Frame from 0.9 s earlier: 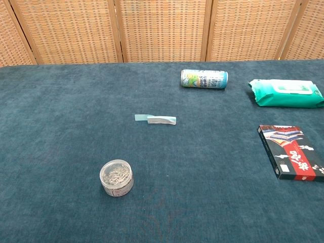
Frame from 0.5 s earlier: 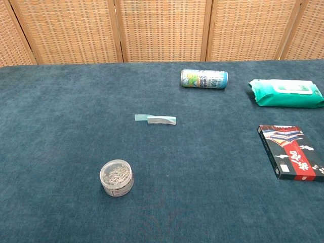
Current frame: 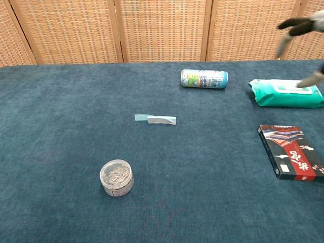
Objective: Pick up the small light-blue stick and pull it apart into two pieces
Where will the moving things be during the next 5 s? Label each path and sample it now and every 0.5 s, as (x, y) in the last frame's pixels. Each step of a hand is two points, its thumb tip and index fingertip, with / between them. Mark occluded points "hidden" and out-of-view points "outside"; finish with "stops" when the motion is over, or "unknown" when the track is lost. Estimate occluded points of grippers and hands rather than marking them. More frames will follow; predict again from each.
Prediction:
light-blue and white sticky note pad: (162, 120) (162, 120) (162, 120) (162, 120) (162, 120) (161, 119) (160, 107) (175, 87) (177, 84) (174, 87) (176, 84)
thin light-blue paper strip: (145, 117) (145, 117) (145, 117) (145, 117) (145, 117) (144, 119) (140, 108) (153, 86) (154, 82) (152, 85) (152, 82)
left robot hand: outside outside outside outside outside outside outside (54, 74)/(64, 19) (111, 83)/(124, 39) (132, 82)/(138, 58) (146, 84)/(146, 71)
right robot hand: (297, 86)/(277, 57) (192, 101)/(185, 83) (177, 113)/(174, 100) (167, 120)/(166, 111) (166, 123)/(166, 115) (168, 120)/(167, 114) (167, 107)/(166, 101) (183, 88)/(182, 82) (185, 86)/(184, 79) (182, 88)/(182, 82) (184, 86)/(183, 79)

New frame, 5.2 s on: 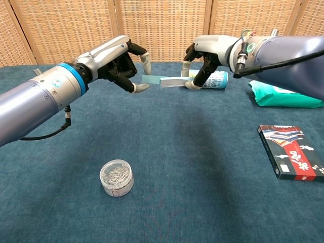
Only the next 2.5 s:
light-blue and white sticky note pad: (177, 82) (180, 80) (182, 79) (198, 80) (196, 117) (197, 116)
thin light-blue paper strip: (154, 79) (157, 78) (158, 78) (108, 71) (73, 81) (76, 116)
left robot hand: (149, 86)/(148, 74) (151, 80)/(150, 74) (152, 80)/(151, 75) (100, 73)/(101, 67) (65, 83)/(67, 71) outside
right robot hand: (185, 84)/(185, 77) (188, 82)/(187, 75) (190, 80)/(189, 74) (206, 82)/(206, 75) (208, 101)/(200, 70) (252, 80)/(237, 25)

